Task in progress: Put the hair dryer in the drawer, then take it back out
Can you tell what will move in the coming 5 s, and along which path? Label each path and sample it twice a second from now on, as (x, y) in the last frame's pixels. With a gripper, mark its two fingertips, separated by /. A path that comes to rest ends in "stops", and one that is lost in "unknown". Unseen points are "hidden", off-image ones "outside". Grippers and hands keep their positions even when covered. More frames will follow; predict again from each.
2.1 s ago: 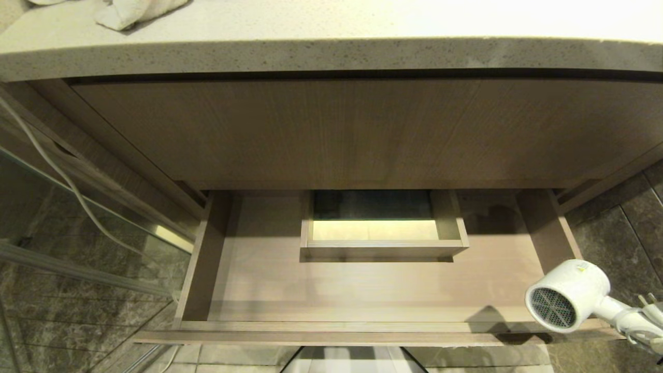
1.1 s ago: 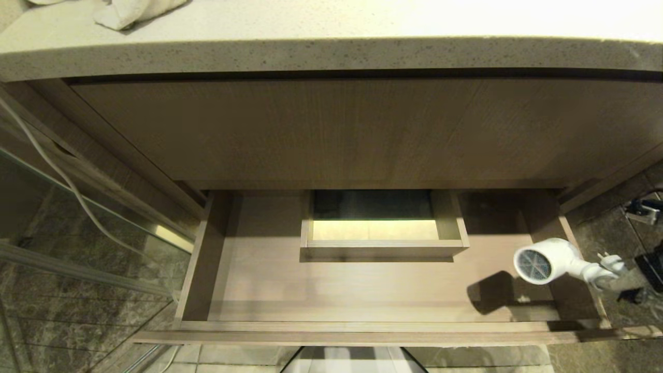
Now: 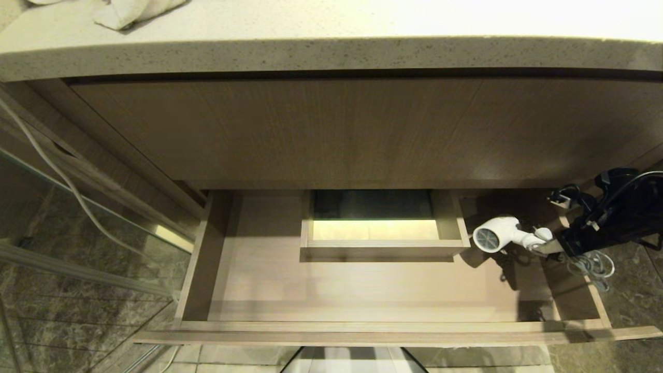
white hair dryer: (520, 241) (512, 246) (502, 259) (500, 261) (500, 261) (500, 261) (500, 261) (500, 261) (500, 260) (496, 241) (486, 212)
light wooden drawer: (390, 274) (390, 274) (390, 274) (390, 274) (390, 274) (390, 274) (390, 274) (390, 274) (390, 273) (388, 255) (385, 227)
robot's right gripper: (542, 252)/(557, 246) (539, 255)/(554, 249) (533, 259)/(558, 249) (569, 259)/(588, 253) (636, 326)/(637, 326) (653, 348)/(654, 348) (635, 360)/(636, 360) (620, 360)/(621, 360) (607, 353)/(608, 353) (603, 321)/(604, 321) (590, 239)/(591, 239)

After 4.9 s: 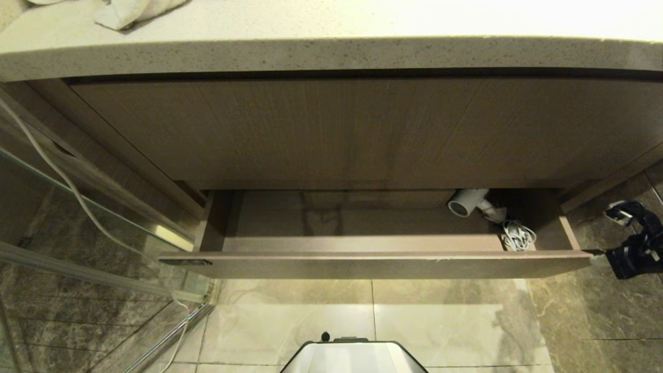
light wooden drawer: (385, 231) (383, 215) (381, 205) stops
robot's right gripper: (591, 261)/(592, 260) (600, 228)/(601, 227) (623, 241)/(624, 241) (650, 277)/(652, 277) outside outside outside outside outside outside outside

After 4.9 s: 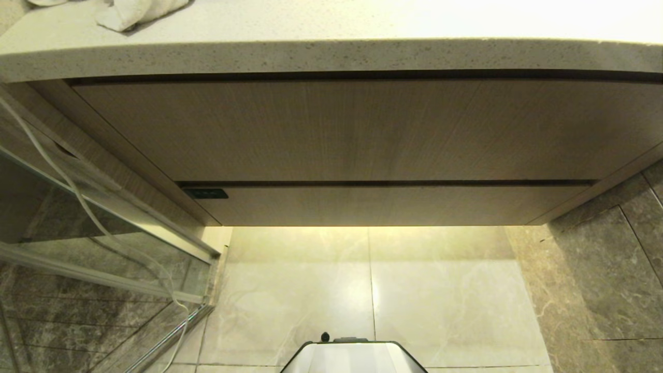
robot's right gripper: outside (619, 268)/(620, 267) (527, 302)/(536, 288) (493, 305)/(496, 263) (476, 271)/(477, 226) (463, 255)/(468, 211) (460, 242)/(468, 200) (454, 230)/(466, 190) (450, 223)/(463, 184) stops

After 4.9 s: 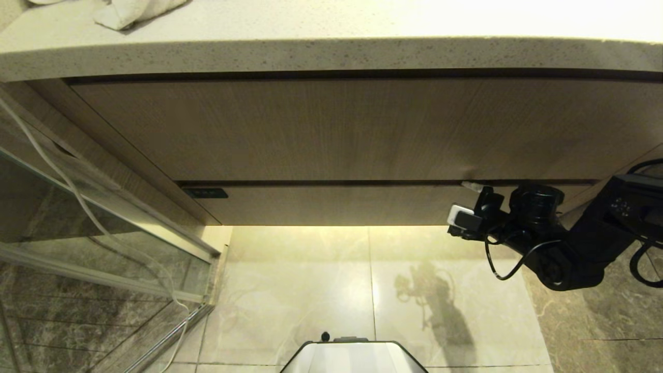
robot's right gripper: (451, 224)/(464, 186) (449, 224)/(462, 187) (452, 233)/(466, 197) (459, 241)/(472, 204) (460, 240)/(474, 203) (466, 236)/(480, 196) (467, 228)/(483, 189) (453, 227)/(469, 189) (442, 223)/(459, 185) (434, 225)/(449, 186) (432, 222)/(447, 184)

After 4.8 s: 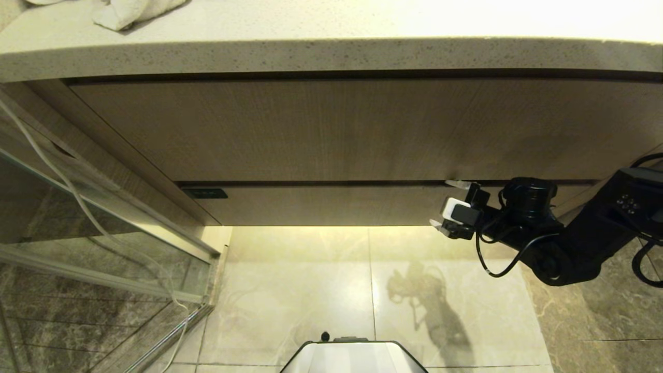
white hair dryer: hidden hidden hidden hidden (478, 198) (490, 226) (497, 251) (500, 265) stops
light wooden drawer: (381, 204) (382, 207) (382, 210) (383, 216) (384, 224) (387, 243) (389, 260) (390, 269) stops
robot's right gripper: (433, 222)/(448, 184) (431, 220)/(447, 184) (436, 232)/(450, 197) (454, 250)/(468, 214) (462, 267)/(473, 229) (512, 321)/(518, 278) outside/(581, 335) (586, 372)/(598, 341) (597, 312)/(598, 311) (640, 326)/(642, 325) (661, 344)/(662, 344)

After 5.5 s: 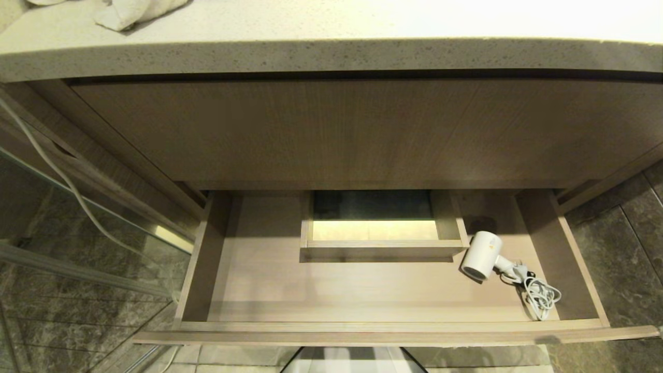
robot's right gripper: outside outside outside outside (592, 334)/(609, 316) (542, 333)/(570, 304) (521, 312)/(557, 290) (496, 300)/(531, 287) (493, 293)/(520, 270) (501, 300)/(522, 271) (505, 287)/(523, 255)

